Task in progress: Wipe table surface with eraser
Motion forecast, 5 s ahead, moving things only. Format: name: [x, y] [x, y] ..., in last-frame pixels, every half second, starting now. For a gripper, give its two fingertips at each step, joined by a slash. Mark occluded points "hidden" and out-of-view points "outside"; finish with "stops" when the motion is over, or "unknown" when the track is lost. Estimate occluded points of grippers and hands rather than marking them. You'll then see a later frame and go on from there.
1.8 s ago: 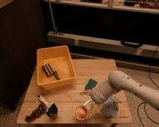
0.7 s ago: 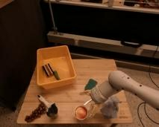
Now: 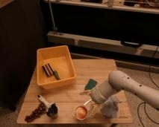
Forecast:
robot's right gripper: [87, 115]/[80, 94] [86, 105]/[76, 86] [79, 89]/[63, 76] [77, 83]/[59, 74] [76, 84]/[58, 74] [78, 82]/[60, 73] [80, 71]/[62, 65] [79, 70]/[62, 65] [78, 65]/[61, 61] [69, 56]/[52, 55] [66, 56]/[49, 57]

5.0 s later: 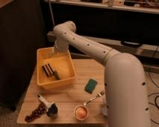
yellow plastic bin: [56, 67] [56, 67] [56, 67] [56, 67] [56, 67] [56, 67] [56, 67] [54, 67] [52, 67] stops
robot's right gripper: [66, 56]/[49, 57] [61, 57]/[45, 58] [59, 60]/[43, 60] [56, 61]/[39, 62] [56, 61]/[39, 62] [56, 63]/[41, 63] [55, 62]/[40, 64] [53, 63]/[39, 65] [51, 65]/[37, 68] [52, 67]/[38, 70] [49, 69]/[43, 71]

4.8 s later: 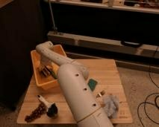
black and brown striped eraser: [46, 71] [49, 71] [54, 68] [63, 63] [73, 58] [80, 62] [81, 72] [81, 81] [84, 87] [91, 90] [94, 84]
green sponge: [91, 86] [91, 86] [91, 86] [91, 86] [91, 86] [91, 86] [91, 86] [91, 86] [93, 88] [101, 92] [104, 93]
metal fork: [95, 98] [95, 98] [95, 98] [95, 98] [95, 98] [95, 98] [95, 98] [95, 98] [95, 98] [96, 102] [96, 103]
robot's right gripper: [50, 69]/[40, 71] [47, 69]/[46, 70] [50, 65]/[49, 65] [55, 55]/[54, 55] [69, 53]/[68, 53] [78, 59]/[77, 59] [79, 70]/[78, 70] [79, 78]/[78, 77] [81, 83]/[80, 83] [89, 86]/[89, 86] [94, 81]/[93, 80]

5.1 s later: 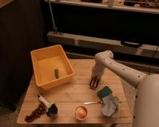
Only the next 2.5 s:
black and brown striped eraser: [94, 83] [86, 74] [79, 75] [82, 83] [89, 88] [91, 82]
robot's right gripper: [93, 79]/[92, 79] [84, 70]/[83, 70] [76, 71]/[75, 71] [80, 80]/[79, 80] [88, 84]/[87, 84] [90, 78]/[90, 78]

